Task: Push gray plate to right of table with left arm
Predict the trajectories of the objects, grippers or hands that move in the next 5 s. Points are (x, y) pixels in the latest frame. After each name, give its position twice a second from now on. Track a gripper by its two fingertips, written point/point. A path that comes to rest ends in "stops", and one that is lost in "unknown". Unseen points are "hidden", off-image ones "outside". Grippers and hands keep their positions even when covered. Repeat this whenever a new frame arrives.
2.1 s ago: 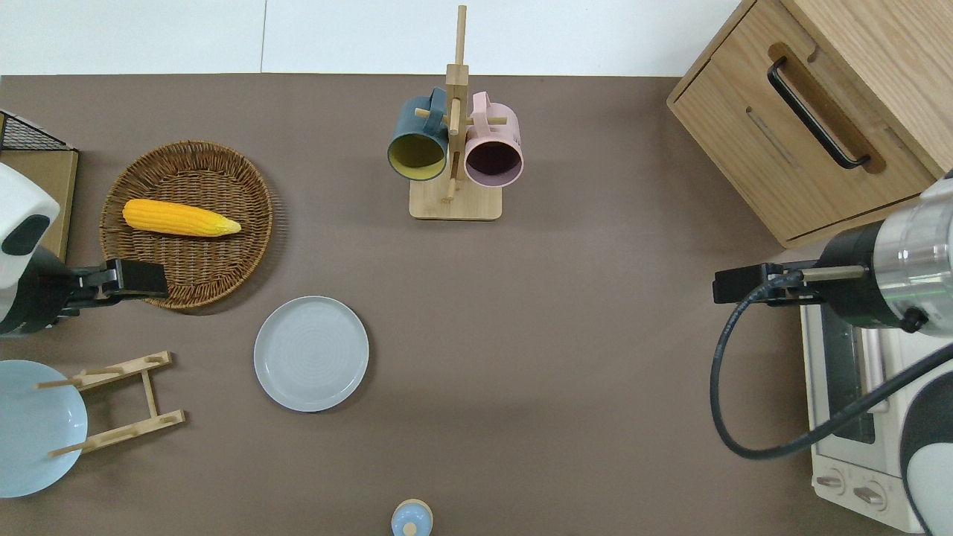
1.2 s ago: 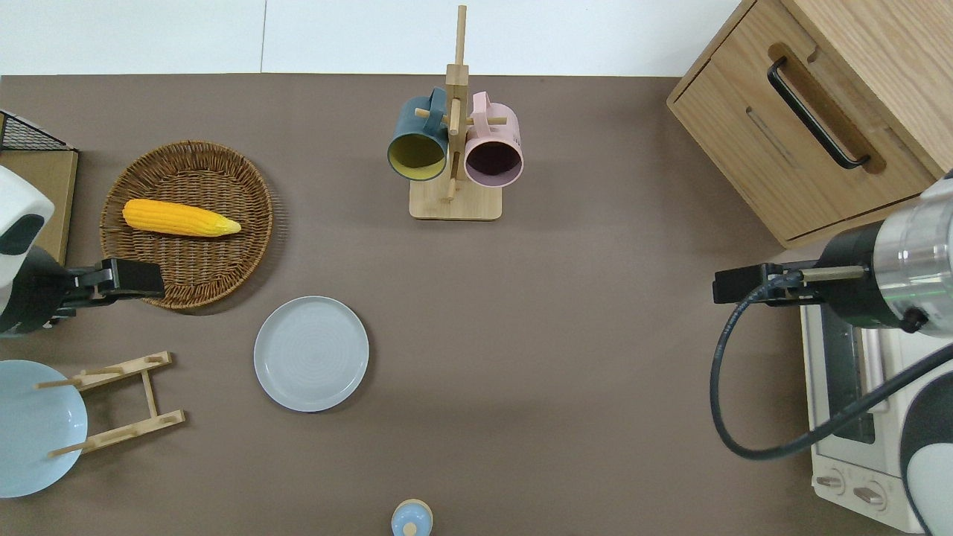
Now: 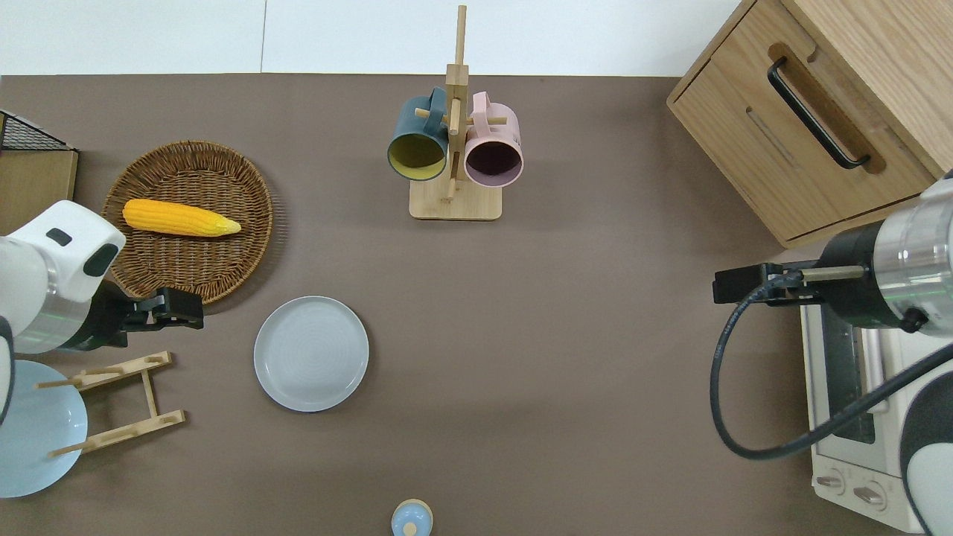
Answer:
gray plate: (311, 353) (311, 353) (311, 353) (311, 353) (311, 353) (311, 353) (311, 353) (312, 353) (314, 353) (327, 354) (344, 355)
left gripper: (201, 302)/(201, 319) (212, 308)/(212, 323) (241, 328)/(242, 342) (265, 337)/(264, 350) (280, 337)/(279, 351) (284, 340)/(284, 354) (282, 343)/(283, 358) (280, 345)/(281, 358) (277, 345)/(277, 356) (290, 346)/(290, 356) (308, 346)/(308, 357)

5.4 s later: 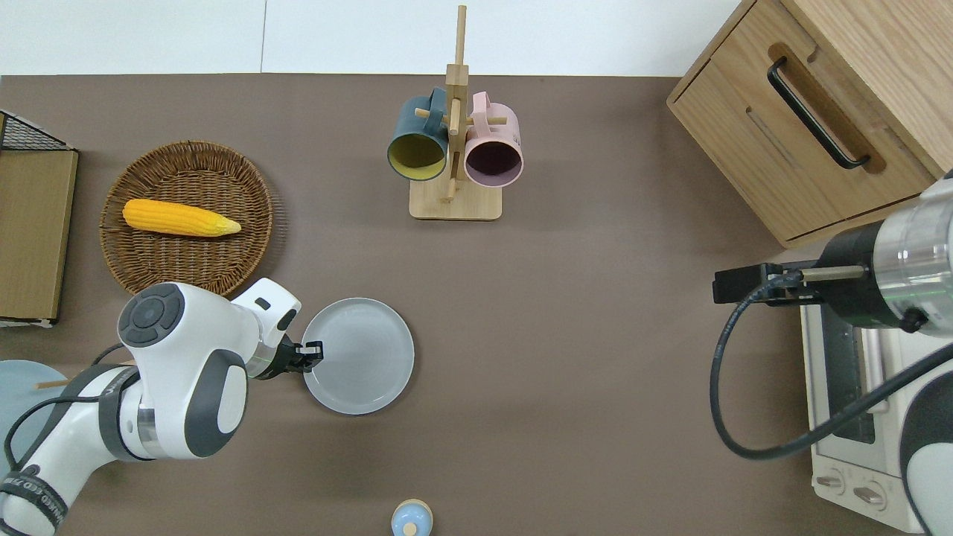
gray plate: (357, 356) (391, 357) (426, 358) (450, 358) (469, 357) (503, 359) (523, 363) (538, 360) stops
left gripper: (322, 347)/(322, 357) (358, 351)/(359, 361) (395, 354)/(397, 365) (422, 358)/(425, 367) (442, 360)/(445, 369) (476, 366)/(481, 375) (497, 369)/(500, 380) (513, 368)/(517, 378) (519, 368)/(522, 378) (521, 368)/(524, 378) (483, 358)/(484, 369)

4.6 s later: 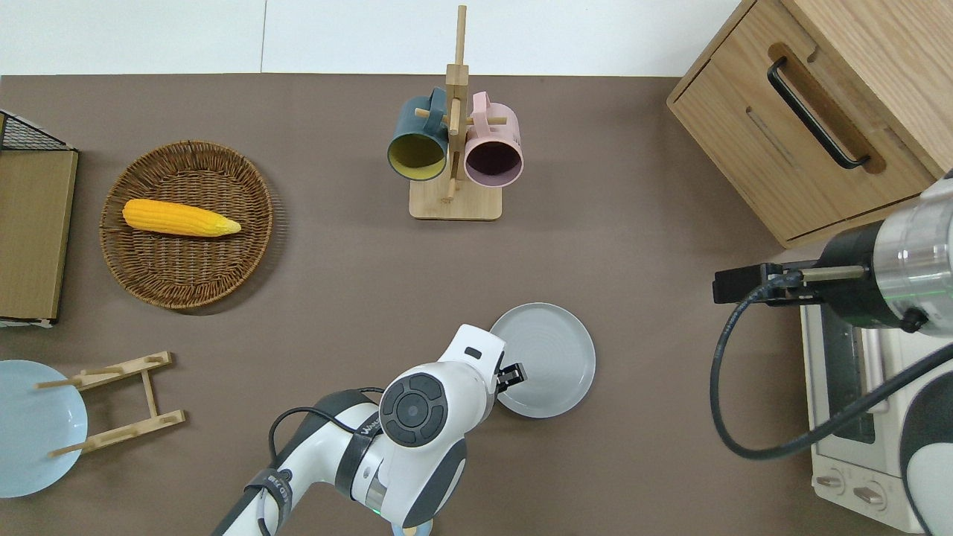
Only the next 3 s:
left gripper: (521, 368)/(524, 378) (450, 342)/(451, 352) (377, 319)/(377, 330) (311, 300)/(311, 313) (259, 285)/(259, 301) (224, 278)/(224, 297) (180, 278)/(185, 299)

